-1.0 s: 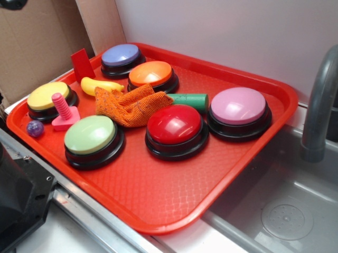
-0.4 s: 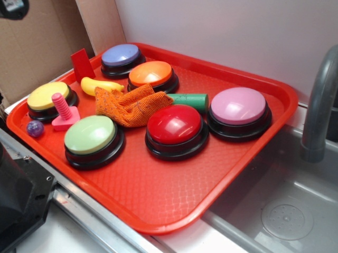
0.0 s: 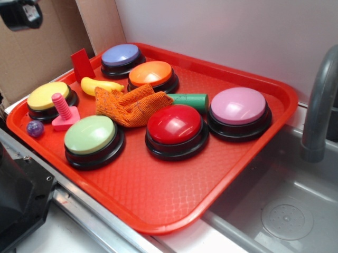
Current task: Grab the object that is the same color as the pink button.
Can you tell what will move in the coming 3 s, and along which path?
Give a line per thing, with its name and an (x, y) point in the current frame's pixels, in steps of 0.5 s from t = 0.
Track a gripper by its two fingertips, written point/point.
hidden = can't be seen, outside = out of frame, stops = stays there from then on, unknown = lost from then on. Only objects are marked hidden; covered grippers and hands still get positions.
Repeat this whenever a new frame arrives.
pink toy bolt: (65, 113) (65, 113) (65, 113) (65, 113) (67, 112) (67, 109) (62, 102)
robot's right gripper: outside/(32, 33) outside/(43, 61) (17, 91)/(57, 79) (41, 106)/(79, 96) (54, 112)/(87, 103) (59, 115)/(79, 109) (59, 90)/(80, 87)

